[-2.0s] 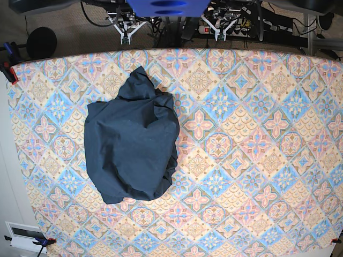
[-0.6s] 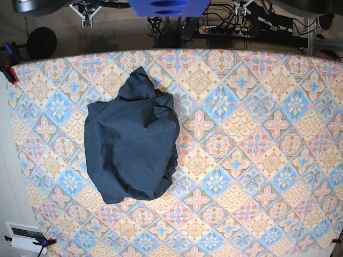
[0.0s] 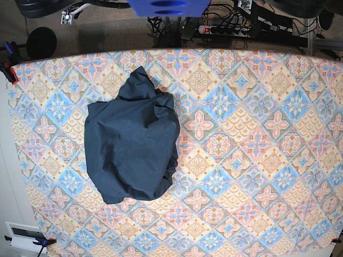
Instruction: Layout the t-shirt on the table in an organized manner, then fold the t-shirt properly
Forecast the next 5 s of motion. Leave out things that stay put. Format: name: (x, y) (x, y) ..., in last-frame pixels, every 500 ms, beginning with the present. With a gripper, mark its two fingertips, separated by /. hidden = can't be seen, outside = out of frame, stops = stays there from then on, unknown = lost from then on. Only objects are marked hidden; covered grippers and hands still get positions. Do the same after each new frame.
dark blue t-shirt: (132, 140) (132, 140) (132, 140) (132, 140) (132, 140) (152, 144) (197, 147) (224, 143) (224, 143) (224, 143) (221, 143)
robot's left gripper: (241, 2)/(240, 2) (239, 32)/(239, 32) (235, 85)/(235, 85) (190, 112)/(180, 107) (169, 120)/(155, 115) (209, 140)/(208, 140) (306, 141)/(306, 142) (317, 124)/(308, 131) (316, 115)/(305, 124) stops
robot's right gripper: (78, 11)/(78, 11) (62, 39)/(62, 39) (66, 49)/(66, 49) (79, 62)/(79, 62) (80, 61)/(79, 61) (82, 71)/(82, 71) (127, 91)/(125, 92) (158, 89)/(150, 93) (176, 95)/(169, 101) (168, 84)/(160, 90) (131, 116)/(131, 116)

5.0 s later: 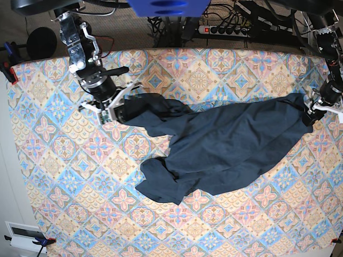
dark blue t-shirt: (221, 143) (202, 138) (183, 134) (197, 142) (211, 147) (208, 143) (208, 143) (210, 143) (218, 140) (242, 130) (242, 130)
robot's left gripper: (315, 112)/(304, 121) (313, 108)/(302, 116) (261, 107)/(246, 110) (277, 141)/(276, 142) (320, 155)/(319, 156) (322, 131)/(309, 142) (290, 95)/(276, 103) (255, 126)/(255, 126) (321, 133)/(321, 133) (327, 101)/(320, 104) (334, 92)/(322, 97)
robot's right gripper: (131, 116)/(131, 116) (72, 131)/(72, 131) (74, 129)/(73, 129) (73, 129)/(73, 129) (78, 127)/(77, 127) (95, 120)/(95, 120) (95, 117)/(94, 117) (95, 117)/(94, 117) (91, 137)/(91, 137) (91, 134)/(90, 134) (148, 102)/(140, 107)

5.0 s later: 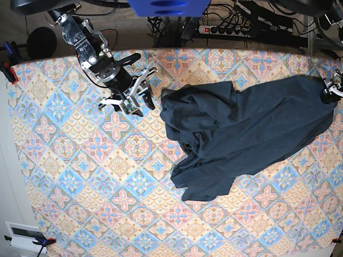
robot's left gripper: (334, 92)/(322, 97) (336, 92)/(323, 97) (330, 89)/(317, 94) (327, 88)/(315, 93) stops
robot's right gripper: (148, 102)/(140, 107) (157, 118)/(145, 125) (174, 105)/(163, 111) (187, 98)/(177, 102) (166, 90)/(155, 92) (159, 106)/(149, 108) (161, 121)/(150, 122) (169, 116)/(158, 116) (180, 107)/(169, 109) (188, 108)/(177, 111) (178, 120)/(177, 120)

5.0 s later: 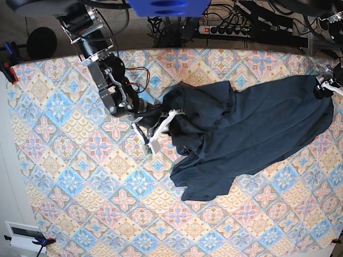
dark blue t-shirt: (242, 130) (219, 134) (209, 136) (208, 136) (206, 139) (205, 159) (196, 157) (193, 157) (195, 159) (197, 155) (196, 149)
robot's left gripper: (327, 87)/(315, 93) (327, 89)/(315, 94) (319, 107)/(306, 113) (308, 99)/(297, 107) (300, 139)/(300, 139) (317, 202)/(315, 203) (321, 162)/(307, 174) (301, 121)/(285, 129) (271, 127)/(270, 128) (339, 144)/(339, 144) (327, 121)/(327, 121)
robot's right gripper: (178, 120)/(177, 120) (119, 165)/(118, 165) (116, 159)/(115, 159) (113, 158)/(112, 158) (112, 159)/(111, 159) (100, 158)/(99, 158) stops

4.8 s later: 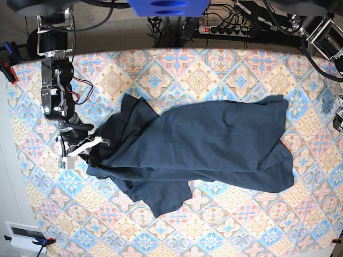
dark blue t-shirt: (196, 149) (196, 149) (196, 149) (196, 149) (196, 149) (196, 149) (197, 150) (204, 143) (206, 140) stops
robot's left gripper: (333, 126)/(333, 127) (305, 107)/(302, 109) (296, 98)/(283, 105) (277, 95)/(265, 104) (290, 94)/(283, 106) (278, 111)/(276, 116) (302, 123)/(302, 123) (298, 82)/(296, 84) (310, 84)/(303, 91) (283, 102)/(274, 109) (289, 96)/(279, 101)

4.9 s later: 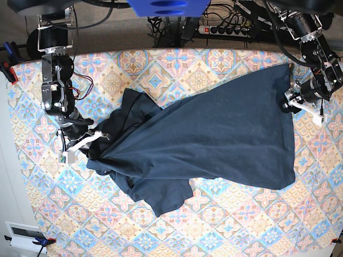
dark blue t-shirt: (206, 140) (206, 140) (206, 140) (206, 140) (206, 140) (205, 141) (204, 142) (203, 143) (203, 143) (202, 144) (200, 145)
robot's left gripper: (290, 101)/(279, 107) (283, 91)/(273, 96) (281, 99)/(280, 99) (294, 87)/(279, 94) (284, 90)/(279, 92) (302, 110)/(302, 111) (305, 135)/(305, 135) (309, 118)/(297, 128) (304, 103)/(291, 114) (289, 108)/(281, 115) (290, 133)/(290, 133)

